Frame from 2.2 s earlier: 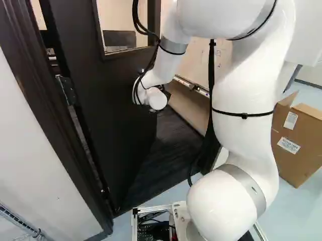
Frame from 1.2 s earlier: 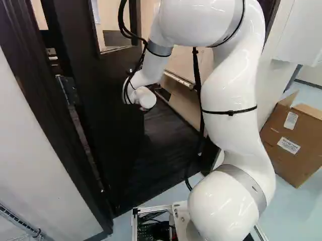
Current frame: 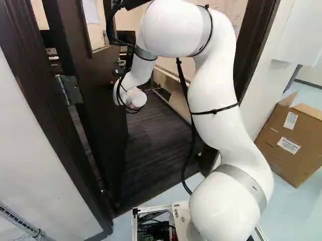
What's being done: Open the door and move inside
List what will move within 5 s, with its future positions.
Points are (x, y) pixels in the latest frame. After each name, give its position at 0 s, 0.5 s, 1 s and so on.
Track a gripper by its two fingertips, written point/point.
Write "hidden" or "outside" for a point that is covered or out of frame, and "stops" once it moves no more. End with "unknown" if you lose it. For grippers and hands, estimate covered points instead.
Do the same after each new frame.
dark wooden door with window: (90, 92) (86, 92) (83, 91) (79, 91) (78, 91) stops
robot's right gripper: (111, 83)/(130, 81) (104, 82)/(122, 79) (98, 82)/(116, 77) (91, 82)/(109, 76) (86, 83)/(104, 76) (84, 83)/(103, 76) (89, 83)/(107, 75) (98, 82)/(115, 75) (104, 82)/(121, 76) (107, 81)/(124, 76) (115, 81)/(133, 76)

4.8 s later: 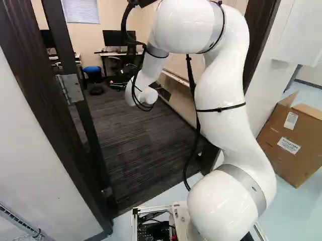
dark wooden door with window: (76, 92) (76, 92) (76, 92) (76, 92) (76, 92) (76, 92) (76, 92) (76, 93) (72, 96) (61, 100) (46, 121)
robot's right gripper: (111, 81)/(129, 76) (122, 82)/(140, 78) (137, 86)/(155, 82) (151, 94)/(170, 91) (160, 102)/(181, 100) (165, 107)/(187, 106) (167, 109)/(188, 108) stops

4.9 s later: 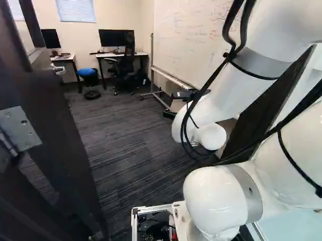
dark wooden door with window: (46, 119) (44, 127) (46, 130) (50, 129) (49, 130) (46, 134) (42, 137) (37, 154) (32, 178) (27, 205) (18, 225)

